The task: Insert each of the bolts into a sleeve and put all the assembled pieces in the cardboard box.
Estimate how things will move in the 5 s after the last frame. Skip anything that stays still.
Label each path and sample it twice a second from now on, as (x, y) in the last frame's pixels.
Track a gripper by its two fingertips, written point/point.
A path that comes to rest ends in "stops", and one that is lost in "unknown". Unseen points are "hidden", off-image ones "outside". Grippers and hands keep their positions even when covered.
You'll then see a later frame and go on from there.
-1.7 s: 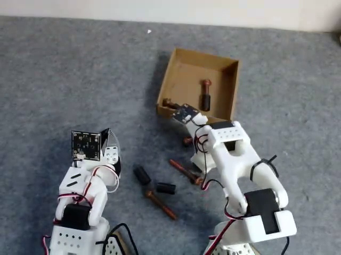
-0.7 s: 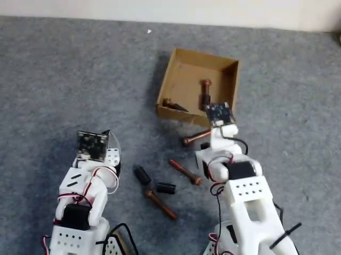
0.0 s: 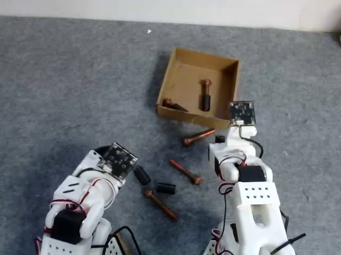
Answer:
copper bolt: (186, 172) (186, 172) (186, 172) hidden hidden hidden (151, 127) (145, 123) (145, 122) (154, 118) (166, 117)
black sleeve: (220, 141) (242, 144) (264, 146) (271, 146) (268, 145) (265, 144) (243, 138) (218, 129) (189, 137) (177, 139) (177, 139)
left gripper: (112, 146)/(116, 148) (143, 154)/(143, 161) (174, 162)/(171, 174) (181, 160)/(179, 171) (173, 150)/(174, 158) (165, 140)/(169, 146) (148, 122)/(155, 125) (144, 114)/(153, 114) (137, 111)/(148, 111) (144, 108)/(156, 108) (156, 109)/(168, 108)
right gripper: (214, 144)/(226, 142) (236, 144)/(248, 146) (257, 145)/(269, 150) (264, 145)/(276, 150) (261, 144)/(273, 149) (258, 143)/(271, 147) (235, 138)/(249, 140) (210, 128)/(225, 131) (181, 136)/(196, 135) (170, 138)/(185, 134) (169, 137)/(184, 133)

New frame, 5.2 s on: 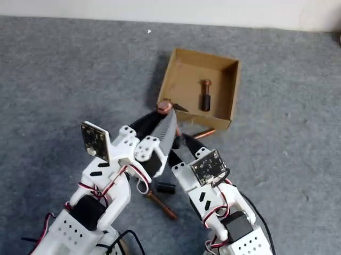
copper bolt: (170, 118) (172, 125) (164, 126) (160, 124) (166, 128) (172, 134) (177, 138) (181, 141) (185, 145) (190, 147) (200, 141)
black sleeve: (176, 140) (175, 141) (174, 141) (174, 140) (174, 142) (176, 142) (179, 143) (182, 143) (184, 145) (189, 147) (199, 141)
left gripper: (160, 110)/(173, 109) (163, 117)/(175, 116) (153, 118)/(166, 117) (148, 116)/(161, 115) (154, 119)/(167, 119) (152, 121)/(163, 121) (143, 120)/(151, 120) (134, 118)/(138, 119) (123, 122)/(126, 123) (114, 130)/(117, 131) (114, 137)/(116, 138)
right gripper: (168, 138)/(183, 134) (167, 139)/(182, 134) (166, 141)/(182, 134) (165, 141)/(182, 134) (167, 141)/(182, 135) (169, 141)/(183, 136) (172, 141)/(187, 137) (174, 141)/(190, 137) (177, 143)/(192, 139) (181, 145)/(196, 141) (193, 135)/(208, 132)

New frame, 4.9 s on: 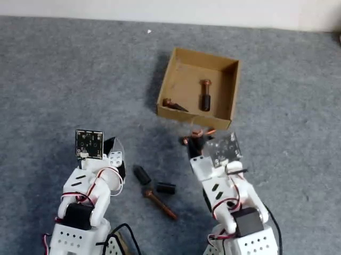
copper bolt: (200, 141) hidden hidden hidden hidden (225, 99) stops
black sleeve: (199, 141) hidden hidden hidden hidden (226, 98) stops
copper bolt with black sleeve: (206, 95) (203, 95) (200, 95) (196, 97) (190, 101) (185, 104) stops
left gripper: (114, 137)/(116, 138) (114, 137)/(116, 138) (114, 137)/(116, 138) (114, 137)/(116, 138) (114, 137)/(116, 138) (114, 137)/(116, 138) (99, 137)/(101, 137) (84, 136)/(86, 137) (84, 136)/(86, 136) (84, 134)/(86, 134) (90, 130)/(92, 131)
right gripper: (190, 139)/(206, 136) (202, 120)/(217, 118) (213, 101)/(227, 101) (213, 108)/(227, 105) (205, 132)/(219, 125) (197, 152)/(212, 142) (180, 170)/(192, 158) (163, 188)/(172, 174) (163, 194)/(170, 181) (171, 186)/(177, 176) (188, 171)/(197, 162)

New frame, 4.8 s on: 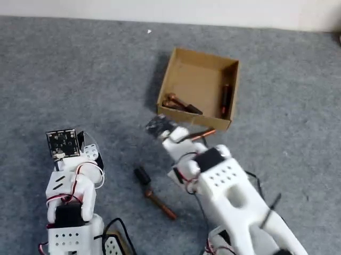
copper bolt: (198, 137) (198, 137) (198, 137) (198, 137) (198, 137) (198, 137) hidden hidden (168, 156) (155, 155) (152, 155)
left gripper: (83, 131)/(85, 131) (102, 129)/(104, 130) (122, 128)/(124, 129) (136, 126)/(138, 127) (144, 123)/(150, 126) (172, 131)/(182, 136) (178, 133)/(186, 139) (184, 136)/(189, 143) (164, 147)/(165, 155) (146, 148)/(144, 166) (135, 145)/(143, 157)
right gripper: (182, 176)/(190, 166) (198, 163)/(207, 156) (213, 149)/(225, 147) (225, 141)/(237, 141) (227, 141)/(240, 141) (230, 141)/(244, 142) stops

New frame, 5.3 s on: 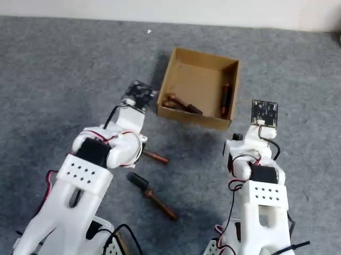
copper bolt: (152, 155) (152, 155) (151, 155) (149, 155) (147, 155) (143, 152) (140, 146) (139, 134) (142, 125) (147, 124) (152, 129)
black sleeve: (238, 139) (238, 139) (238, 139) (238, 139) (238, 139) (238, 139) (222, 142) (210, 145) (201, 148) (193, 149) (188, 150)
left gripper: (130, 143)/(145, 149) (128, 147)/(144, 145) (129, 149)/(143, 144) (133, 149)/(145, 144) (138, 148)/(146, 145) (136, 145)/(144, 142) (133, 139)/(142, 136) (134, 128)/(144, 127) (139, 120)/(148, 120) (143, 120)/(153, 120) (147, 124)/(159, 125)
right gripper: (231, 141)/(244, 141) (231, 141)/(244, 141) (231, 141)/(244, 141) (231, 141)/(244, 141) (231, 141)/(244, 141) (231, 141)/(244, 141) (216, 145)/(229, 143) (204, 149)/(217, 145) (194, 151)/(208, 147) (187, 152)/(200, 147) (182, 153)/(196, 147)

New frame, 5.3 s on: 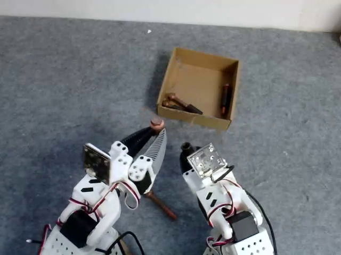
copper bolt: (158, 132) (160, 126) (161, 127) (163, 129) (167, 137) (171, 147) (180, 152) (196, 144) (201, 142) stops
black sleeve: (188, 150) (180, 147) (178, 151) (176, 155) (176, 157) (177, 157) (180, 154) (195, 144) (200, 140) (200, 142) (200, 143)
left gripper: (153, 127)/(165, 127) (149, 120)/(164, 118) (150, 122)/(166, 119) (151, 123)/(167, 120) (156, 131)/(171, 130) (161, 140)/(176, 141) (168, 147)/(189, 155) (166, 147)/(177, 152) (134, 133)/(139, 134) (116, 133)/(119, 133) (104, 137)/(106, 138)
right gripper: (181, 153)/(196, 147) (173, 147)/(188, 141) (170, 151)/(185, 144) (167, 155)/(183, 147) (168, 156)/(183, 148) (169, 157)/(183, 148) (173, 153)/(188, 146) (187, 141)/(203, 137) (191, 138)/(207, 133) (192, 139)/(208, 135) (192, 141)/(208, 138)

